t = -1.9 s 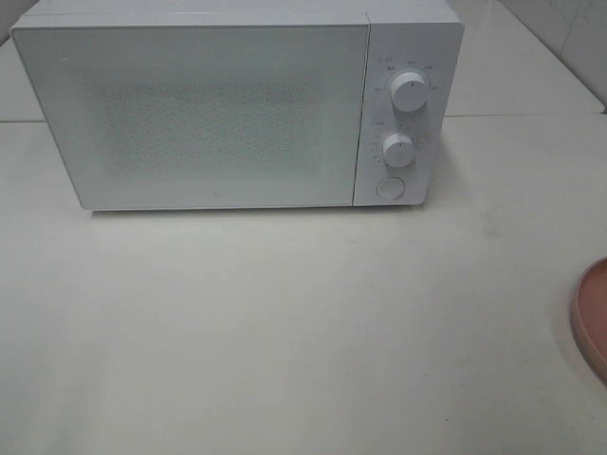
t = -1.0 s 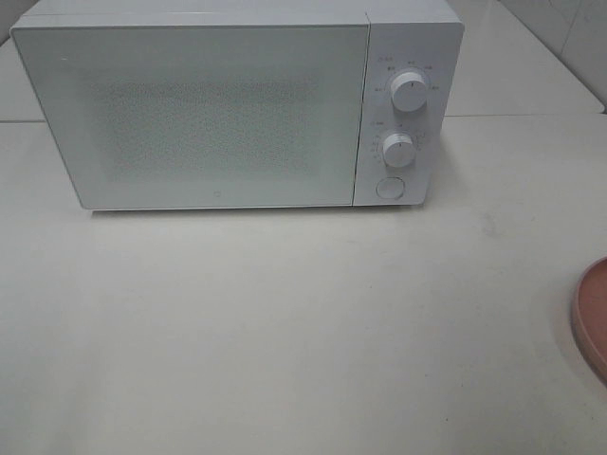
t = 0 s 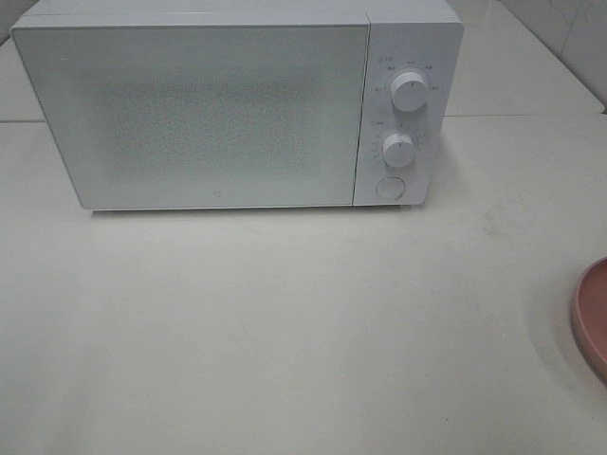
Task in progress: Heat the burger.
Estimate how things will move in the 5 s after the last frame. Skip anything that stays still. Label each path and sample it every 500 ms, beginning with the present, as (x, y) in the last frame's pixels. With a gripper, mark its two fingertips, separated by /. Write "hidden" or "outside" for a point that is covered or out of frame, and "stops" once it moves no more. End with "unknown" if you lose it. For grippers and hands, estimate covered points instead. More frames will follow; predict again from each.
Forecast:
black robot gripper: outside outside (572, 110)/(579, 91) (526, 128)/(533, 110) (490, 166)/(496, 150) (440, 193)/(445, 180) (432, 199)/(439, 187) (442, 204)/(448, 195) (451, 219)/(454, 212) (439, 228)/(440, 221) (413, 222)/(414, 216)

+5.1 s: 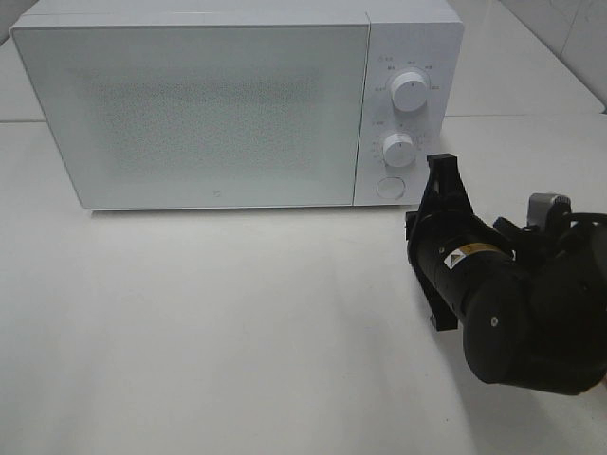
white microwave door: (203, 118) (203, 118) (203, 118) (203, 118) (203, 118) (203, 118) (194, 132) (172, 168) (128, 201) (96, 218) (91, 222)
black robot gripper: (408, 221)/(409, 214) (404, 204)/(405, 197) (389, 198)/(390, 191) (388, 189)/(389, 182) (385, 189)/(386, 183) (384, 187)/(385, 181) (383, 187)/(384, 180) (382, 187)/(383, 180) (382, 186)/(383, 179) (382, 188)/(383, 182) (379, 207)/(382, 201)

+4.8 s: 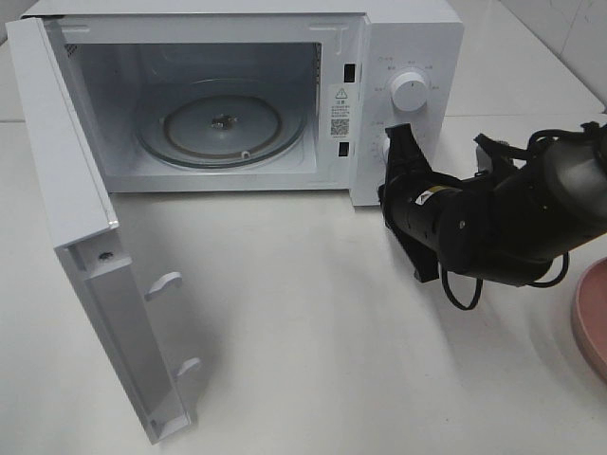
black robot gripper: (380, 193)/(382, 187) (378, 228)/(383, 221) (375, 263)/(383, 256) (408, 308)/(417, 299) (495, 340)/(514, 331) (554, 332)/(591, 326) (559, 334)/(603, 323) (548, 350)/(602, 334) (539, 365)/(597, 343) (540, 375)/(597, 350) (553, 375)/(598, 354)

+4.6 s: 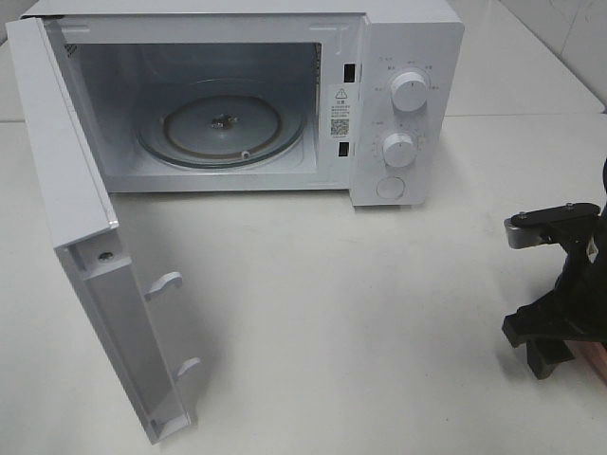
pink plate: (599, 318) (601, 321) (603, 324) (605, 327) hidden hidden hidden hidden hidden (548, 277) (491, 261)
burger: hidden hidden hidden hidden hidden hidden hidden hidden hidden (544, 232) (474, 216)
black robot gripper: (541, 376)/(598, 351) (556, 374)/(598, 355) (571, 372)/(598, 358) (586, 370)/(598, 362) (590, 363)/(600, 355) (598, 334)/(605, 324) (593, 337)/(602, 323) (588, 337)/(597, 320) (581, 328)/(587, 306) (566, 318)/(570, 294) (517, 303)/(521, 278)

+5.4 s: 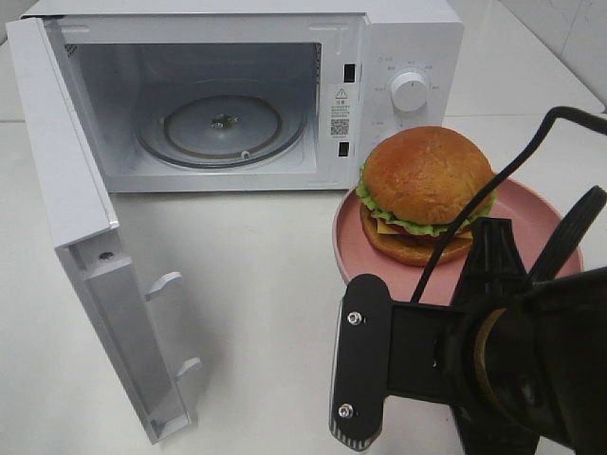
pink plate: (457, 246) (404, 246) (377, 236) (351, 226) (334, 233) (326, 231) (318, 217) (286, 200) (266, 186) (249, 173) (236, 161)
burger: (426, 195) (376, 196) (344, 188) (312, 179) (295, 190) (289, 187) (284, 173) (255, 160) (236, 147) (221, 135) (210, 124)
black robot gripper: (487, 288)/(489, 265) (445, 282)/(448, 260) (425, 268)/(428, 246) (406, 254)/(408, 233) (404, 256)/(406, 235) (409, 250)/(411, 230) (405, 235)/(407, 216) (366, 216)/(368, 198) (334, 200)/(336, 183) (307, 184)/(308, 168) (284, 171)/(285, 156)

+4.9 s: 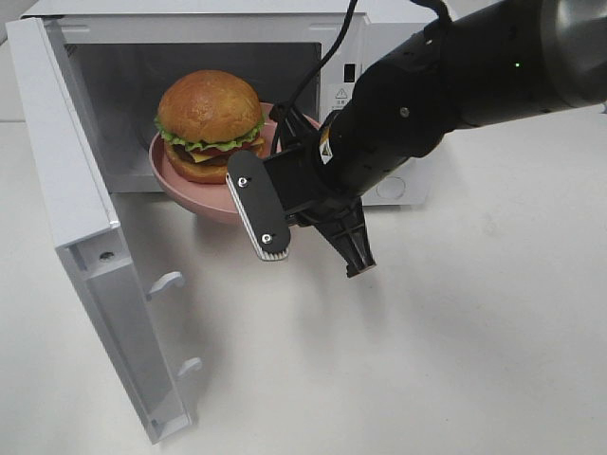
pink plate: (237, 163) (232, 152) (226, 140) (220, 129) (211, 124) stops
burger: (211, 126) (206, 114) (201, 102) (195, 91) (185, 87) (183, 92) stops
black robot gripper: (286, 173)/(287, 157) (273, 164)/(274, 149) (260, 155)/(261, 141) (246, 146)/(247, 133) (233, 141)/(234, 128) (228, 146)/(229, 133) (226, 152)/(226, 131) (231, 175)/(233, 111) (245, 193)/(246, 98) (268, 206)/(271, 94) (298, 217)/(302, 90)

